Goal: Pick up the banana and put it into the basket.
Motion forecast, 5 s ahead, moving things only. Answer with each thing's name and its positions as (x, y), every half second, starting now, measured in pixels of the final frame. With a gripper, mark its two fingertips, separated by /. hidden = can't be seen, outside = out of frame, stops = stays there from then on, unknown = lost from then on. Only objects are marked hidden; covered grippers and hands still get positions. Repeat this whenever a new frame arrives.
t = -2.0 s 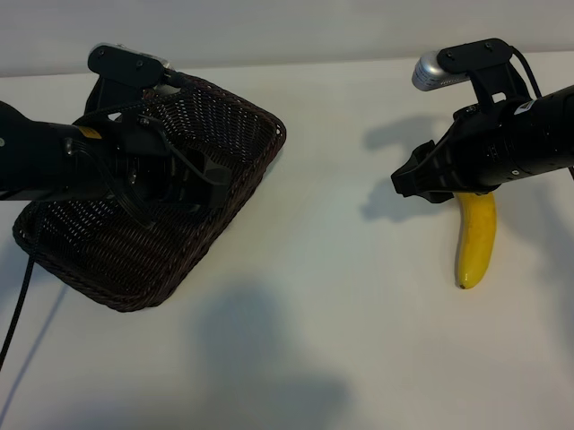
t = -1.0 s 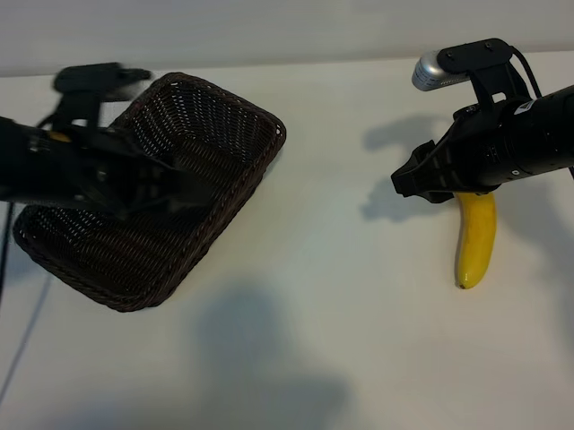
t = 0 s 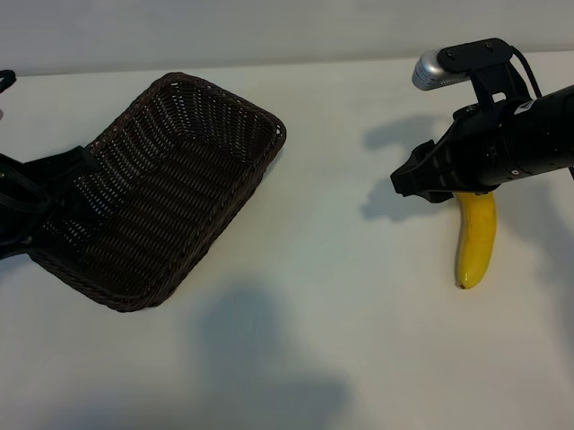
dark brown wicker basket: (152, 192) (152, 192) (152, 192) (152, 192) (152, 192) (152, 192) (152, 192) (154, 190) (161, 182) (167, 174) (190, 175)
robot's left gripper: (53, 240)/(93, 216) (30, 271)/(69, 239) (14, 278)/(50, 242) (20, 290)/(55, 254) (24, 296)/(60, 261) (38, 290)/(71, 256) (64, 291)/(93, 258) (73, 283)/(96, 255) (82, 274)/(93, 261) (81, 258)/(90, 247) (82, 224)/(93, 216)

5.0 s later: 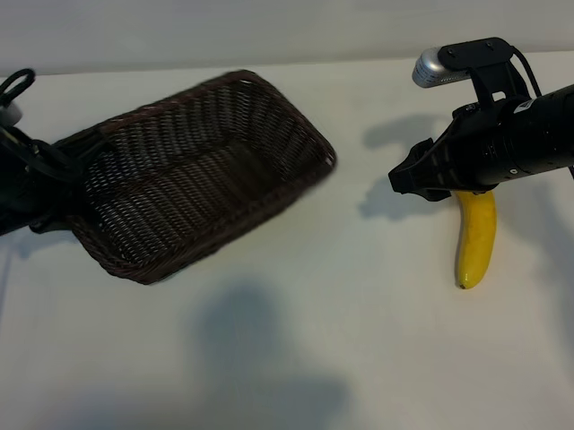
dark brown wicker basket: (192, 176) (206, 183) (214, 202) (233, 206) (253, 208) (268, 209) stops
robot's left gripper: (85, 222)/(95, 214) (81, 205)/(92, 200) (94, 206)/(105, 202) (143, 217)/(153, 215) (161, 209)/(171, 207) (162, 210)/(172, 208) (142, 213)/(174, 206) (110, 174)/(147, 168) outside/(28, 128) outside/(0, 118) outside

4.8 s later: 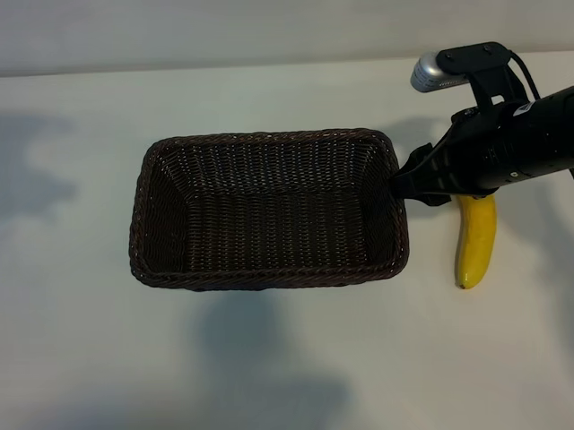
robot's right gripper: (396, 189)/(427, 177) (396, 190)/(427, 178) (396, 190)/(427, 178) (396, 191)/(427, 179) (396, 192)/(427, 180) (396, 193)/(428, 184) (417, 126)/(453, 116) (466, 153)/(506, 143) (464, 181)/(503, 172) (454, 194)/(490, 184) (454, 207)/(488, 196)

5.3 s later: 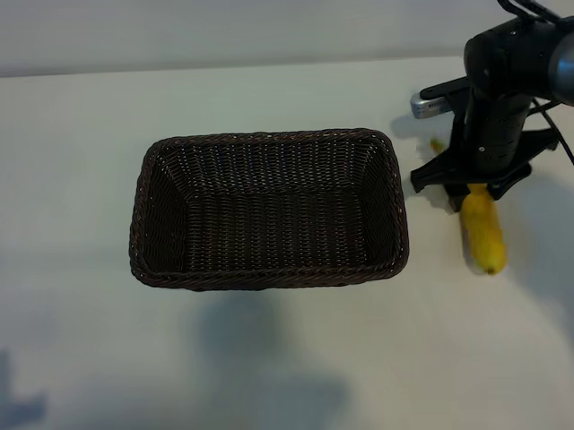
yellow banana: (474, 205) (467, 218) (467, 219) (493, 199) (517, 183) (496, 171) (452, 173) (409, 176) (359, 161) (298, 169) (279, 172)
robot's right gripper: (455, 208)/(489, 197) (454, 212)/(486, 202) (456, 212)/(486, 203) (478, 189)/(510, 180) (500, 171)/(534, 162) (483, 159)/(517, 151) (441, 153)/(474, 142) (390, 172)/(421, 156) (346, 148)/(375, 131) (284, 164)/(305, 139) (264, 170)/(270, 137)

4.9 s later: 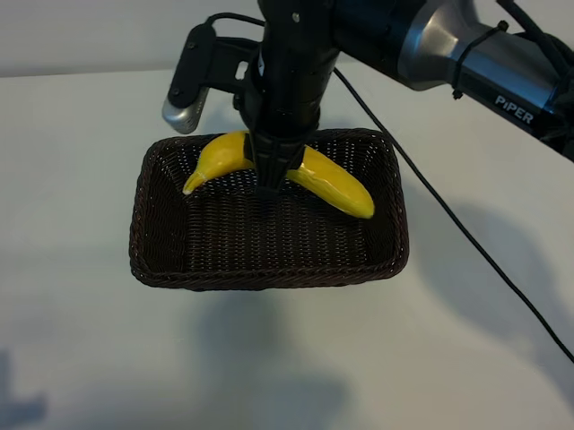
yellow banana: (278, 170) (281, 178) (276, 194) (275, 197) (274, 215) (272, 222) stops
robot's right gripper: (266, 170)/(273, 137) (265, 182)/(268, 150) (263, 197)/(266, 167) (262, 201)/(265, 171) (261, 205)/(265, 167) (272, 195)/(276, 154) (313, 163)/(324, 124) (410, 100)/(445, 84) (488, 94)/(528, 83) outside outside

